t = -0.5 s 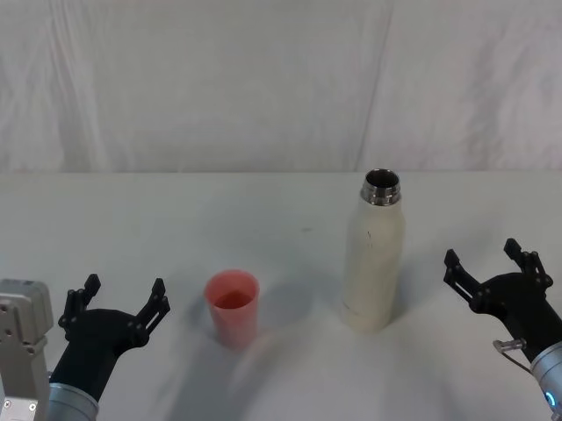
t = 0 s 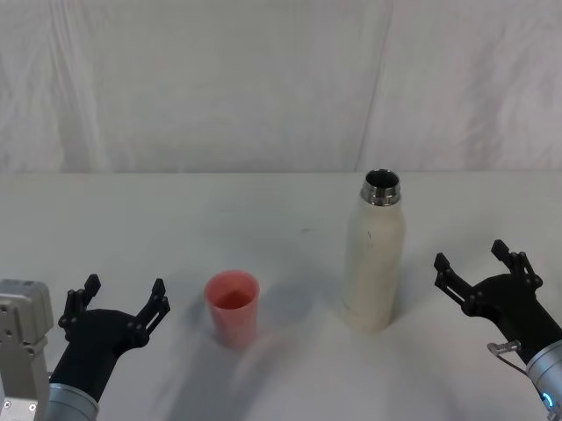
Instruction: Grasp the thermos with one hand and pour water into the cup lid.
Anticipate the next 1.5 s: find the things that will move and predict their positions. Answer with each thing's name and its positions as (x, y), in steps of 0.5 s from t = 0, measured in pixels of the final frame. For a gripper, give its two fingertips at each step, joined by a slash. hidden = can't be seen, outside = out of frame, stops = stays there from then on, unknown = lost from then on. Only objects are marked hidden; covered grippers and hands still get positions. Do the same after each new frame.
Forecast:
robot's right gripper: (439, 246)/(494, 235) (440, 250)/(495, 240) (446, 261)/(501, 250) (445, 263)/(500, 252)

